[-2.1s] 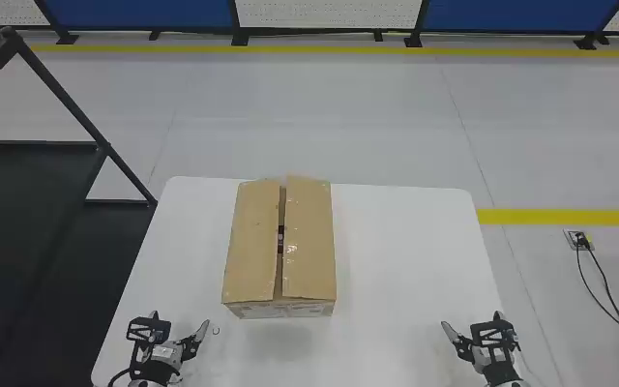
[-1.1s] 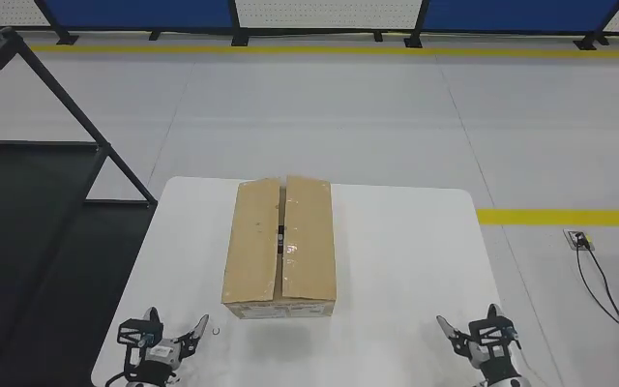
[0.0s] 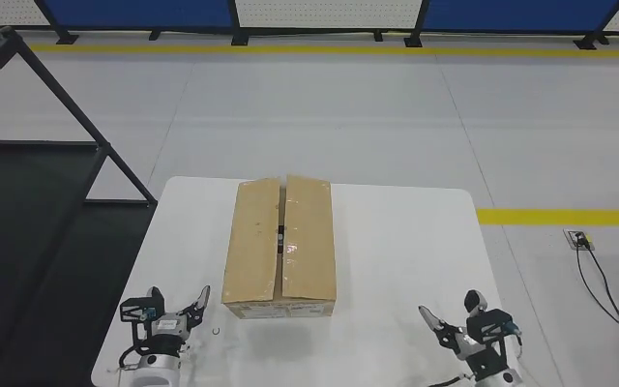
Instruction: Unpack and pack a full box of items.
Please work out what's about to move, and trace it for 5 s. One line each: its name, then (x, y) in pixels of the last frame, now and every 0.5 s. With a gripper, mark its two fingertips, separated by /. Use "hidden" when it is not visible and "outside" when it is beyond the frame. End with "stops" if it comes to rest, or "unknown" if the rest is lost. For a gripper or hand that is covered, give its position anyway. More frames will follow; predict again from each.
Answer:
brown cardboard box: (280, 249) (281, 249) (286, 250) (296, 252) (304, 252) (309, 252) (310, 251) (314, 250) stops
robot's left gripper: (150, 290)/(211, 286) (157, 285)/(217, 282) (176, 279)/(236, 284) (202, 279)/(260, 294) (229, 276)/(286, 301) (238, 275)/(292, 305) (235, 281)/(286, 316) (260, 280)/(309, 320) (284, 277)/(332, 320) (202, 270)/(259, 292) (156, 267)/(215, 273)
robot's right gripper: (416, 309)/(474, 291) (414, 310)/(471, 290) (412, 318)/(467, 294) (409, 321)/(464, 294) (414, 326)/(470, 298) (415, 328)/(470, 300) (415, 327)/(470, 300) (425, 334)/(480, 308) (431, 338)/(488, 313) (418, 340)/(474, 310) (360, 353)/(414, 312)

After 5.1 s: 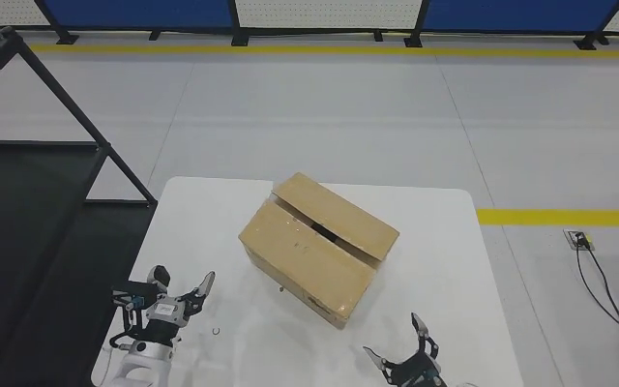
brown cardboard box: (318, 249) (318, 249) (318, 249) (319, 247) (324, 244) (328, 242) (331, 241) (333, 242) stops
robot's left gripper: (157, 267)/(216, 273) (148, 258)/(209, 260) (151, 258)/(212, 260) (153, 258)/(214, 262) (169, 244)/(227, 251) (185, 234)/(239, 244) (212, 231)/(263, 249) (222, 239)/(273, 263) (185, 231)/(239, 244) (190, 219)/(243, 235) (225, 193)/(269, 223)
robot's right gripper: (361, 351)/(415, 312) (341, 351)/(394, 311) (328, 329)/(385, 300) (335, 314)/(394, 292) (357, 300)/(417, 286) (369, 302)/(425, 283) (388, 326)/(438, 291) (392, 328)/(439, 291) (398, 336)/(446, 298) (397, 332)/(445, 295) (418, 337)/(466, 305)

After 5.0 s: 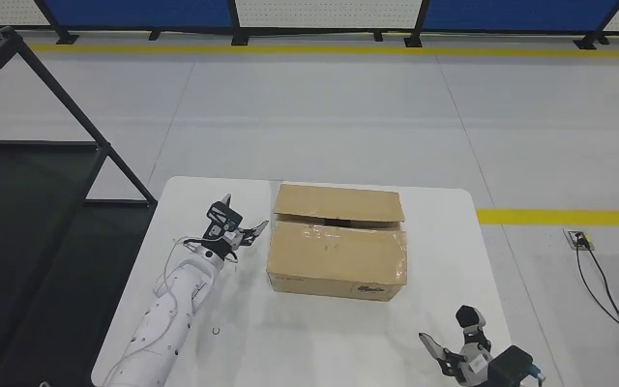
clear packing tape strip: (275, 196) (275, 196) (274, 198) (273, 200) (272, 199) (262, 204) (257, 217) (258, 215) (257, 212) (247, 209) (239, 219)
robot's left gripper: (225, 193)/(269, 223) (230, 187)/(274, 217) (234, 189)/(277, 220) (231, 192)/(274, 220) (227, 182)/(275, 207) (198, 185)/(252, 204) (198, 219)/(248, 241) (221, 217)/(265, 245) (207, 197)/(257, 216) (171, 194)/(230, 204) (151, 216)/(213, 221)

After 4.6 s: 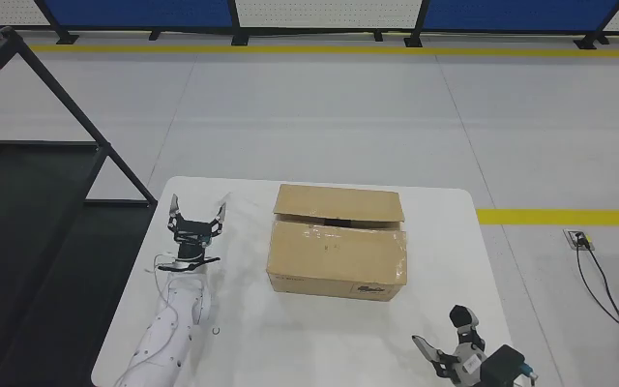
clear packing tape strip: (244, 208) (238, 222) (226, 229) (221, 233) (234, 236) (241, 233) (239, 221) (230, 218) (228, 218) (231, 225) (231, 226)
robot's left gripper: (167, 195)/(228, 203) (147, 219)/(208, 224) (124, 229)/(188, 226) (125, 236)/(187, 231) (148, 238)/(207, 239) (189, 221)/(238, 241) (175, 203)/(227, 216) (139, 212)/(196, 207) (141, 216)/(195, 207) (119, 239)/(172, 219) (114, 243)/(162, 216)
robot's right gripper: (411, 340)/(459, 305) (406, 336)/(454, 301) (402, 334)/(449, 298) (402, 333)/(449, 296) (401, 332)/(447, 295) (403, 335)/(450, 298) (405, 335)/(452, 299) (405, 333)/(451, 298) (403, 332)/(450, 296) (403, 336)/(450, 299) (399, 337)/(446, 298)

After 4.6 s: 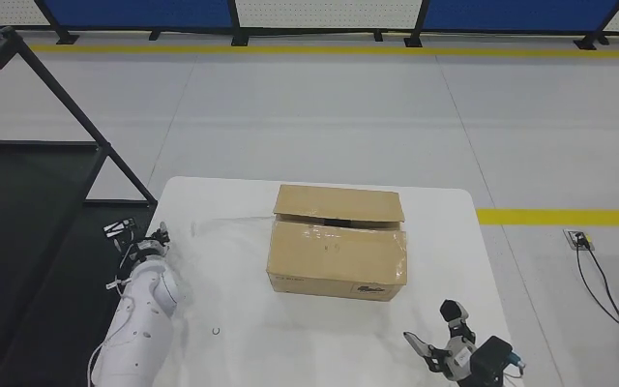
brown cardboard box: (337, 243) (337, 243) (337, 243) (337, 243) (337, 243) (337, 243) (336, 252) (336, 258) stops
robot's left gripper: (115, 244)/(167, 221) (117, 236)/(166, 210) (141, 219)/(194, 221) (173, 221)/(219, 232) (181, 232)/(223, 249) (183, 222)/(227, 238) (217, 232)/(256, 266) (234, 243)/(272, 280) stops
robot's right gripper: (402, 336)/(449, 299) (398, 334)/(444, 295) (402, 325)/(435, 275) (411, 289)/(437, 254) (407, 254)/(409, 235) (416, 278)/(402, 249) (414, 327)/(399, 283) (434, 305)/(417, 272) (435, 303)/(417, 271) (430, 272)/(408, 257) (432, 246)/(404, 248)

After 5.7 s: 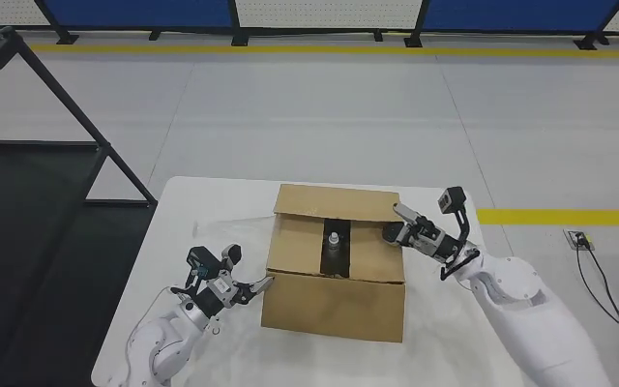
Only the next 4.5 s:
robot's left gripper: (235, 244)/(274, 278) (235, 244)/(274, 278) (235, 244)/(274, 278) (232, 244)/(272, 277) (230, 248)/(270, 281) (219, 245)/(261, 274) (209, 242)/(255, 261) (218, 239)/(263, 259) (225, 239)/(269, 264) (226, 244)/(269, 272)
robot's right gripper: (396, 204)/(385, 228) (388, 156)/(378, 184) (391, 150)/(379, 178) (380, 133)/(379, 167) (361, 137)/(372, 174) (352, 148)/(364, 185) (383, 138)/(381, 175) (426, 154)/(412, 189) (425, 180)/(409, 212) (408, 184)/(392, 214)

